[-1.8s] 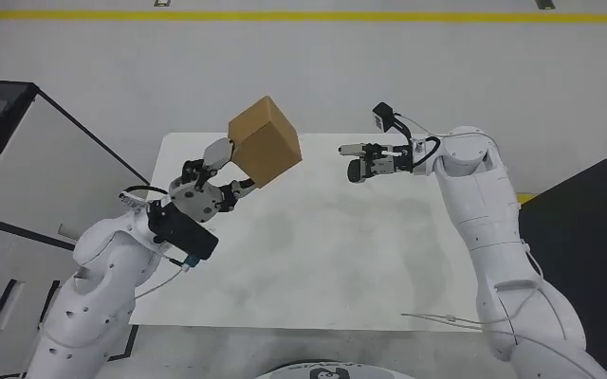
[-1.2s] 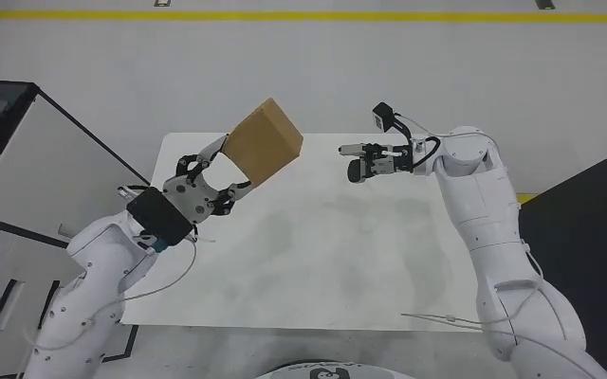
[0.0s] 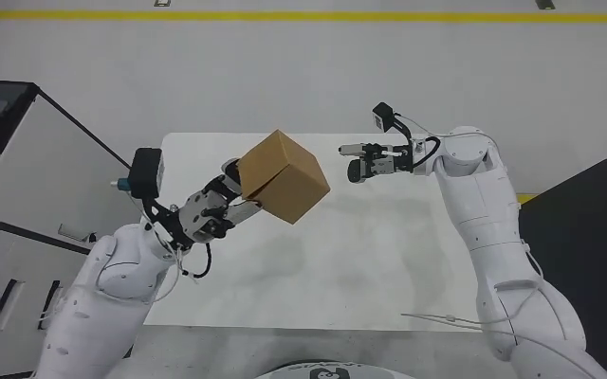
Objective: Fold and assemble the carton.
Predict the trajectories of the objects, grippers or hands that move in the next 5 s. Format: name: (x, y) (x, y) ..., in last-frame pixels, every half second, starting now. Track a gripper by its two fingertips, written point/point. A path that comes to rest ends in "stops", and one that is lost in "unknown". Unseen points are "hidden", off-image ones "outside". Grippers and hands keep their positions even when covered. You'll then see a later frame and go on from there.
brown cardboard carton: (283, 176) (281, 173) (263, 159) (273, 171) (272, 175) (284, 183) (292, 186) (265, 164) (247, 150) (234, 138) (248, 144)
robot's left gripper: (255, 166)/(260, 202) (256, 164)/(253, 195) (253, 162)/(226, 170) (271, 179)/(235, 177) (267, 182)/(223, 174) (283, 202)/(241, 175) (294, 211)/(255, 176) (281, 203)/(241, 167) (267, 192)/(231, 163) (249, 173)/(221, 155) (259, 175)/(225, 154)

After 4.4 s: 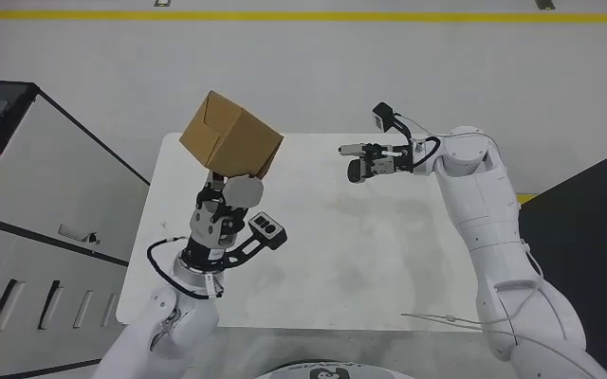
brown cardboard carton: (231, 137) (245, 143) (265, 153) (278, 164) (285, 182) (284, 197) (282, 210) (286, 226) (289, 226) (297, 224) (308, 230)
robot's left gripper: (251, 176)/(222, 156) (253, 172)/(222, 154) (279, 188)/(234, 159) (277, 185)/(233, 158) (280, 200)/(249, 182) (274, 195)/(244, 185) (264, 200)/(255, 207) (267, 212)/(271, 231) (270, 211)/(275, 230) (281, 209)/(289, 231) (296, 216)/(303, 241)

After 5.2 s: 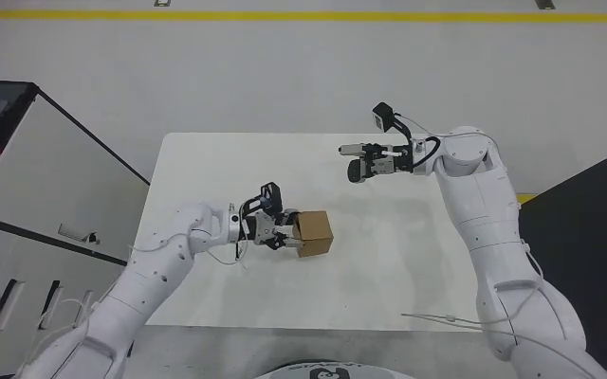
robot's left gripper: (300, 217)/(304, 243) (303, 217)/(304, 245) (304, 214)/(304, 244) (302, 207)/(301, 237) (302, 208)/(302, 237) (302, 211)/(301, 239) (303, 212)/(303, 239) (298, 202)/(298, 250) (279, 186)/(283, 237) (256, 169)/(263, 224) (227, 162)/(238, 222)

